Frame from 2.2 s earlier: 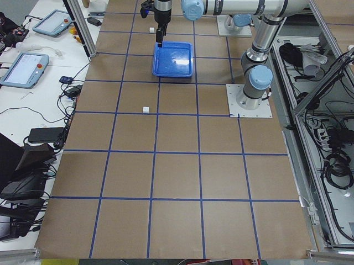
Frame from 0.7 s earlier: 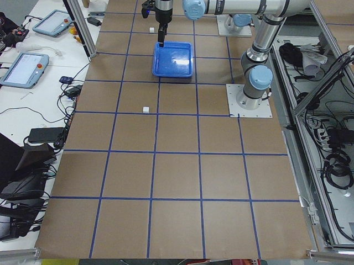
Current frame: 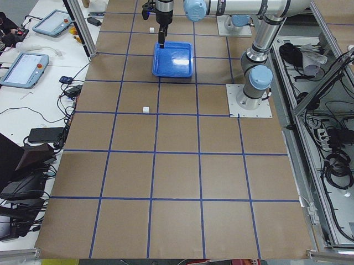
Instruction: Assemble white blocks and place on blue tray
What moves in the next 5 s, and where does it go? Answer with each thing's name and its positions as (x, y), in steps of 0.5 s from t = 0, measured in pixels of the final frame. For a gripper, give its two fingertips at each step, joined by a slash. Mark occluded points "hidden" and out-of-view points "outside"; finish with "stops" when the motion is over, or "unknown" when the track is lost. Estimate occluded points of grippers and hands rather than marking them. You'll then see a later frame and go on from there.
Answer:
white block: (146, 110) (146, 110) (146, 110) (146, 110) (146, 110) (146, 110) (146, 110) (146, 110) (146, 100) (148, 86) (158, 75)
robot's left gripper: (162, 49)/(165, 38) (156, 73)/(158, 61) (146, 99)/(148, 87) (143, 112)/(145, 100) (147, 116)/(150, 104) (145, 116)/(148, 106) (146, 115)/(147, 106) (146, 114)/(147, 108) (145, 110)/(146, 105) (148, 86)/(148, 82) (160, 61)/(161, 57)
robot's right gripper: outside outside (159, 2)/outside (157, 9)/(148, 6) (158, 14)/(148, 12) (158, 19)/(147, 19) (158, 24)/(148, 24) (159, 27)/(148, 27) (159, 28)/(148, 28) (159, 30)/(148, 30) (158, 31)/(149, 31)

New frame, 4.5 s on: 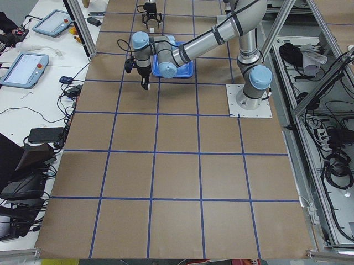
white block: (147, 87) (157, 76) (167, 64) (172, 60) (174, 61) stops
white block: (152, 30) (152, 30) (152, 30) (153, 30) (153, 29) (153, 29) (159, 34) hidden hidden hidden hidden
robot's left gripper: (147, 89)/(148, 84) (159, 62)/(160, 59) (169, 62)/(170, 59) (172, 65)/(172, 61) (173, 64)/(174, 60) (175, 64)/(175, 60) (175, 65)/(175, 61) (175, 66)/(175, 58) (173, 67)/(173, 58) (172, 69)/(173, 61) (173, 67)/(173, 67)
robot's right gripper: (159, 30)/(148, 30) (158, 31)/(148, 31) (156, 32)/(151, 32) (154, 30)/(150, 30) (153, 29)/(148, 28) (154, 30)/(150, 30) (163, 37)/(158, 37) (168, 43)/(163, 43) (171, 48)/(166, 47) (174, 51)/(169, 50) (174, 53)/(169, 52)

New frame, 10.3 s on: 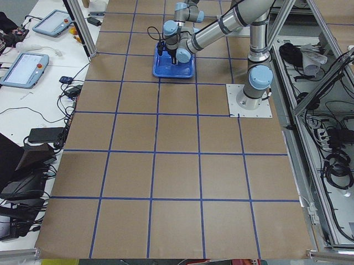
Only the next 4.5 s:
robot's left gripper: (175, 64)/(175, 64) (175, 64)/(175, 64) (175, 64)/(175, 64) (173, 63)/(173, 63) (166, 59)/(166, 59) (161, 61)/(162, 57) (163, 55)/(164, 44) (166, 48)/(166, 37) (162, 43)/(163, 32) (157, 43)/(161, 31)
robot's right gripper: (178, 60)/(174, 59) (181, 60)/(171, 58) (182, 58)/(170, 56) (178, 51)/(166, 48) (166, 39)/(156, 35) (159, 26)/(154, 22) (167, 5)/outside outside outside outside

